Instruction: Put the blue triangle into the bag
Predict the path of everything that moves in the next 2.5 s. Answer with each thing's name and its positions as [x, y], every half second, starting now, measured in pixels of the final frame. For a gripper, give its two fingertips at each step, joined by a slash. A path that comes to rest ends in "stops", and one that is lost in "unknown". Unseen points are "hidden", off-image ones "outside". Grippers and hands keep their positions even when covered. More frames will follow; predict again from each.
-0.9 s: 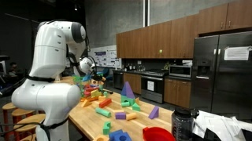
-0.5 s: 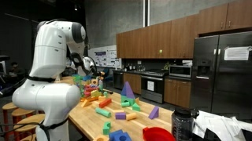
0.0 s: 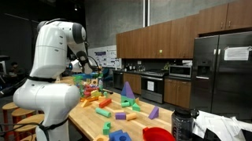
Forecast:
small green cylinder block: [105, 94] [105, 94] [105, 94] [107, 95] [109, 96] [111, 96]
gripper: [101, 70]/[100, 70] [98, 67]/[97, 67] [97, 74]/[94, 74] [99, 75]/[93, 75] [100, 71]/[93, 70] [103, 68]/[97, 66]

